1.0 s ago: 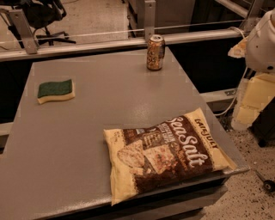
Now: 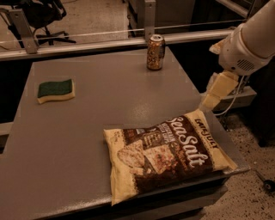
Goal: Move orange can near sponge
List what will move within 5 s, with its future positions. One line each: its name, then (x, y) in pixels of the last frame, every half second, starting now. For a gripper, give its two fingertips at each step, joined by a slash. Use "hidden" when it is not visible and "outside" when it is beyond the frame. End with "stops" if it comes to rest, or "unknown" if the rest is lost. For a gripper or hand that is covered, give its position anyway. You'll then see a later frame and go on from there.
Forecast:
orange soda can: (156, 53) (156, 53) (156, 53) (156, 53) (156, 53) (154, 51) (148, 47) (145, 48) (135, 51) (106, 57) (89, 66)
robot gripper: (203, 109)/(211, 49) (180, 90)/(195, 41) (163, 75)/(185, 37) (153, 63)/(174, 34) (145, 54)/(164, 34) (143, 48)/(150, 39) (139, 43)/(144, 34) (137, 44)/(141, 35) (126, 46)/(130, 38) (97, 53)/(101, 43) (78, 63)/(83, 52)

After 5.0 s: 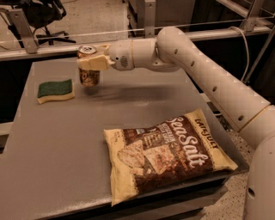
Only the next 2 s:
orange soda can: (89, 66) (82, 73) (76, 77) (75, 79) (75, 82)
green and yellow sponge: (56, 91) (55, 91) (51, 92) stops
robot gripper: (78, 63)/(83, 52) (71, 70)/(77, 59) (65, 74)/(70, 63) (68, 80)/(78, 57) (71, 86)/(85, 51)

